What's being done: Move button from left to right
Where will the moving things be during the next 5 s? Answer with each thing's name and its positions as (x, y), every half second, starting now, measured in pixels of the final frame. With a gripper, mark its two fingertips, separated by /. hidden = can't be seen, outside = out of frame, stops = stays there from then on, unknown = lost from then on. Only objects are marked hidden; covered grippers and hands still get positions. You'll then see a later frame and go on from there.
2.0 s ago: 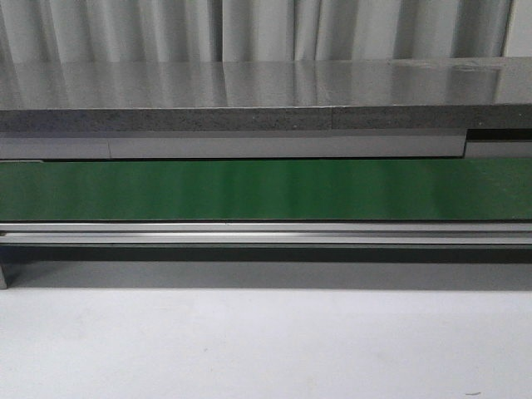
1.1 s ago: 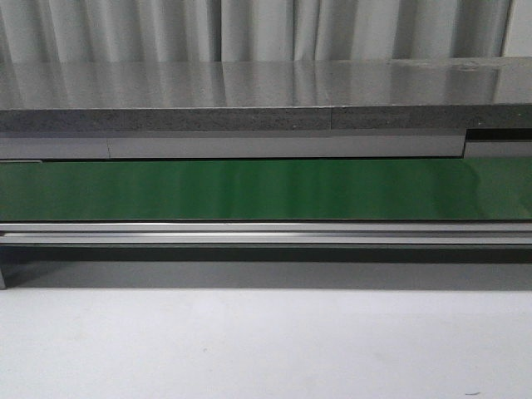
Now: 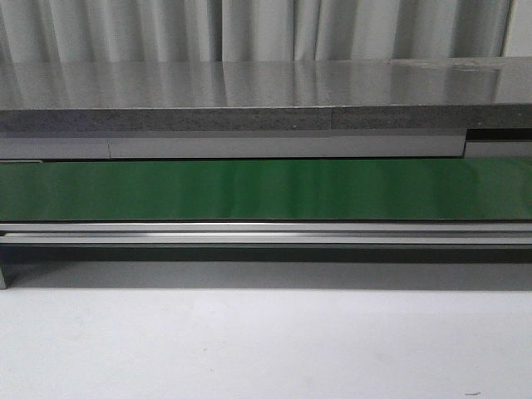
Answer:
black push button with yellow cap: hidden hidden hidden hidden hidden hidden hidden hidden hidden (11, 160) (34, 168)

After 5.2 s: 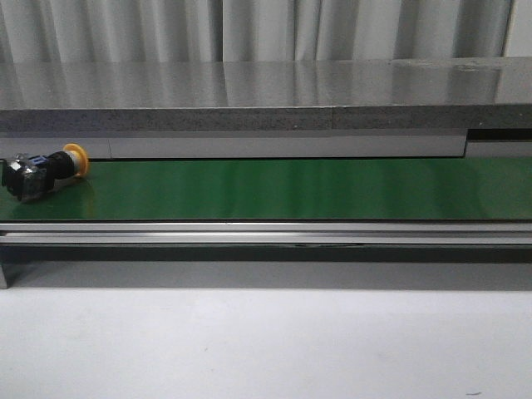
black push button with yellow cap: (43, 171) (77, 171) (112, 171) (148, 171) (185, 171) (221, 170) (258, 170) (295, 170) (334, 169) (374, 167) (430, 135)
robot's right gripper: outside outside outside outside outside outside outside (514, 60)/outside (401, 132)/(474, 164) (355, 134)/(419, 162) (362, 174)/(398, 188)

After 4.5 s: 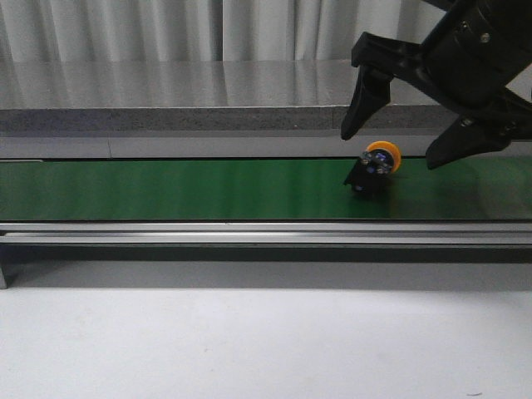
black push button with yellow cap: (373, 168) (429, 136) (485, 104) hidden hidden hidden hidden hidden hidden hidden hidden
robot's right gripper: (356, 133)/(420, 161) (362, 174)/(398, 188) (438, 113)/(478, 123) outside outside outside outside outside outside outside outside

